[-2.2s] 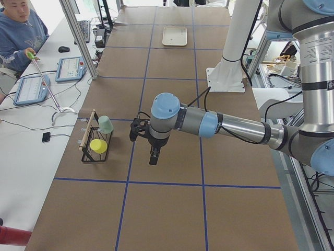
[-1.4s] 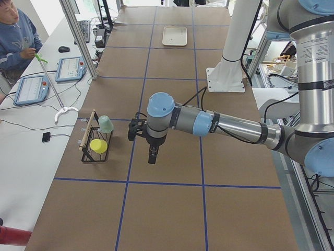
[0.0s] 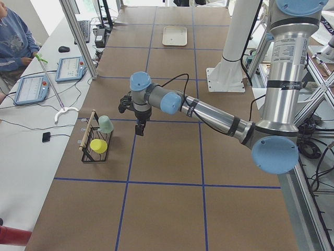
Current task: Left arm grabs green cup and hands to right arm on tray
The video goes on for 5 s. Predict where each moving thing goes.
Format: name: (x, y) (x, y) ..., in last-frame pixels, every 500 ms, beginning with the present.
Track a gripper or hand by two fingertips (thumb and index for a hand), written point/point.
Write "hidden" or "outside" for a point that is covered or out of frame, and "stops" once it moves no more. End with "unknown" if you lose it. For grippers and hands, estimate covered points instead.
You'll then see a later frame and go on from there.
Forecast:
pale green cup: (105, 124) (105, 124) (105, 124) (105, 124) (105, 124) (106, 125) (106, 125) (106, 124) (105, 124) (113, 112) (123, 95)
human hand on the left: (31, 60)/(32, 62) (31, 50)/(33, 53) (29, 45)/(31, 48) (25, 43)/(27, 46) (22, 41)/(23, 44) (21, 40)/(23, 43) (21, 41)/(23, 43) outside outside outside outside
human hand on the right: (34, 54)/(37, 57) (32, 48)/(35, 52) (29, 44)/(32, 49) (26, 42)/(28, 47) (23, 41)/(24, 45) (22, 40)/(22, 44) (23, 40)/(23, 45) (24, 41)/(24, 46) stops
robot's left gripper: (138, 128)/(144, 115) (129, 121)/(133, 109) (121, 120)/(125, 109) (117, 125)/(121, 114) (113, 126)/(118, 115) (108, 128)/(113, 116) (105, 125)/(109, 114) (104, 126)/(109, 114) (104, 125)/(108, 117) (100, 119)/(103, 111) (112, 108)/(114, 99)

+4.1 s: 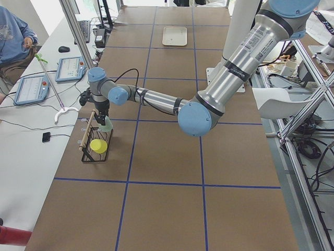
pale green cup: (105, 124) (116, 107) (126, 90) (136, 73) hidden hidden hidden hidden hidden hidden (168, 7)
robot's left gripper: (103, 124)/(106, 117) (102, 117)/(106, 108) (116, 103)/(119, 94) (138, 73)/(137, 64) (159, 53)/(156, 44) (166, 42)/(162, 33) (167, 41)/(163, 32) (167, 39)/(163, 30) (171, 28)/(166, 19) (173, 18)/(167, 9) (173, 16)/(167, 7)
robot's right gripper: (166, 2)/outside (166, 2)/outside (166, 3)/outside (166, 4)/(165, 3) (165, 3)/(162, 5) (158, 2)/(156, 4) (151, 10)/(150, 10) (150, 19)/(152, 21) (158, 19)/(159, 24) (165, 11)/(167, 21) (172, 8)/(174, 21)

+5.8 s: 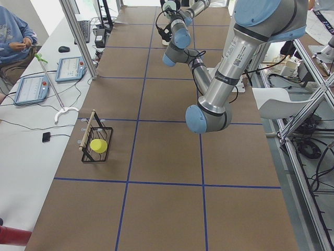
pale green cup: (170, 7) (170, 7) (172, 8) (172, 9) (169, 16) (165, 22) (161, 20) (156, 18) hidden hidden hidden
human hand on the left: (24, 44)/(26, 46) (24, 44)/(26, 46) (24, 44)/(26, 46) (22, 41)/(24, 43) (12, 29)/(13, 29) (3, 17)/(2, 15) (12, 27)/(12, 27) (21, 37)/(22, 39) (24, 42)/(26, 45) stops
robot's left gripper: (175, 16)/(169, 8) (175, 16)/(169, 8) (175, 17)/(169, 9) (175, 19)/(167, 7) (172, 23)/(165, 10) (168, 35)/(163, 20) (163, 46)/(160, 32) (156, 61)/(153, 48) (155, 66)/(151, 54) (155, 67)/(151, 55) (155, 69)/(151, 57)
robot's right gripper: (173, 10)/(175, 21) (174, 10)/(175, 20) (175, 13)/(175, 17) (175, 14)/(175, 15) (172, 14)/(172, 14) (167, 26)/(168, 26) (160, 20)/(160, 20) (156, 14)/(157, 15) (160, 16)/(160, 16) (168, 17)/(168, 17) (171, 23)/(171, 23)

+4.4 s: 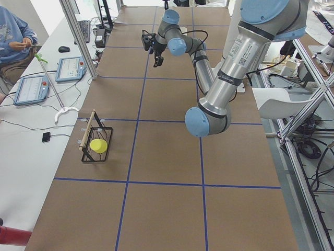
robot's left gripper: (155, 67)/(151, 55) (155, 68)/(151, 57) (155, 69)/(151, 58) (155, 68)/(151, 56) (155, 67)/(151, 55) (153, 67)/(151, 56) (149, 78)/(150, 68) (141, 100)/(147, 90) (143, 130)/(150, 117) (151, 149)/(156, 132) (159, 158)/(163, 140)
robot's right gripper: (167, 16)/(167, 16) (171, 22)/(171, 22) (172, 26)/(172, 25) (173, 26)/(173, 26) (173, 27)/(172, 25) (171, 20)/(170, 15) (166, 8)/(165, 4) (162, 5)/(161, 1) stops

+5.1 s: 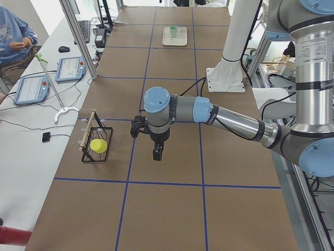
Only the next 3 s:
robot's left gripper: (161, 161)/(165, 143) (172, 170)/(173, 151) (173, 174)/(174, 156) (167, 178)/(168, 159) (164, 180)/(166, 161) stops
robot's right gripper: (161, 3)/outside (164, 4)/outside (169, 5)/(169, 0) (170, 5)/(170, 1) (170, 6)/(170, 2) (172, 7)/(172, 3) (173, 8)/(173, 4)

